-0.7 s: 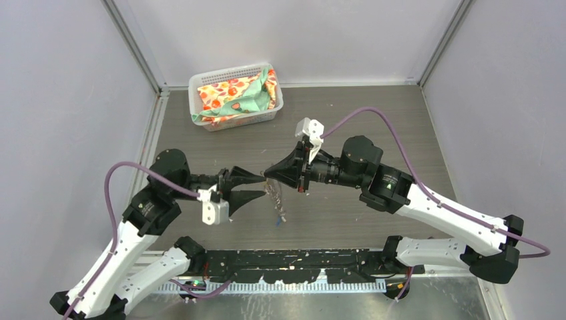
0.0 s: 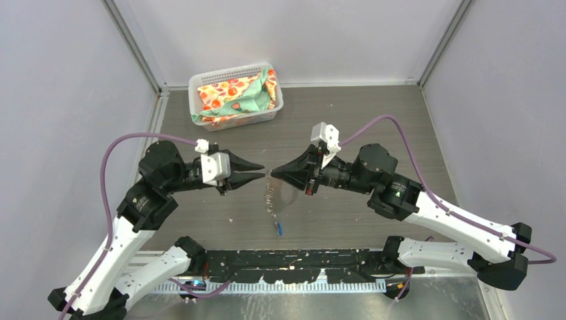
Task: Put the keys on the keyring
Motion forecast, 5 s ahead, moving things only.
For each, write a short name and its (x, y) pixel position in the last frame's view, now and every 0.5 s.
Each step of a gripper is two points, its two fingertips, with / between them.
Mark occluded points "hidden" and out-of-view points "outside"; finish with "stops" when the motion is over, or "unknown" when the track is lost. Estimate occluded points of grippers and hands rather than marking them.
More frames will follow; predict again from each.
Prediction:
metal keyring plate with rings: (280, 194) (277, 189) (273, 188) (273, 214) (273, 219) (272, 214) (276, 212) (281, 201) (283, 178) (289, 168) (295, 173)
key with blue tag: (279, 227) (277, 213) (276, 206) (284, 250) (282, 250) (271, 241) (264, 234) (280, 223) (299, 202) (282, 190) (279, 190)
robot's left gripper: (265, 168)/(266, 173) (271, 176)/(271, 176) (270, 182)/(270, 182) (267, 195)/(267, 196) (268, 198)/(267, 199) (265, 197)/(265, 197) (265, 194)/(265, 194) (267, 183)/(265, 190) (261, 139)/(268, 173) (213, 134)/(234, 146) (200, 149)/(222, 157)
robot's right gripper: (272, 171)/(272, 171) (270, 175)/(270, 175) (279, 182)/(291, 155) (288, 180)/(293, 156) (272, 184)/(259, 166) (289, 201)/(272, 185) (283, 198)/(274, 191) (280, 190)/(280, 190) (285, 158)/(285, 158) (281, 155)/(281, 155) (295, 161)/(305, 160)

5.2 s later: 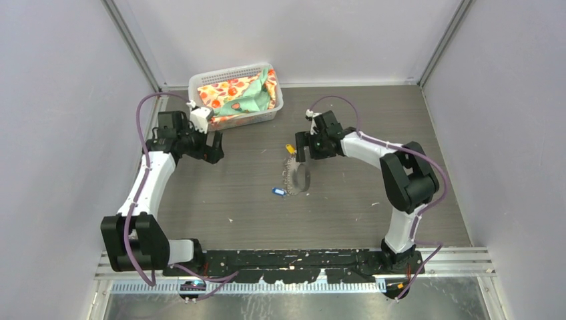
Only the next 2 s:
robot's right gripper: (298, 160)/(318, 157) (356, 143)/(382, 147) (387, 149)/(410, 160) (378, 152)/(401, 160) (379, 150)/(402, 159)

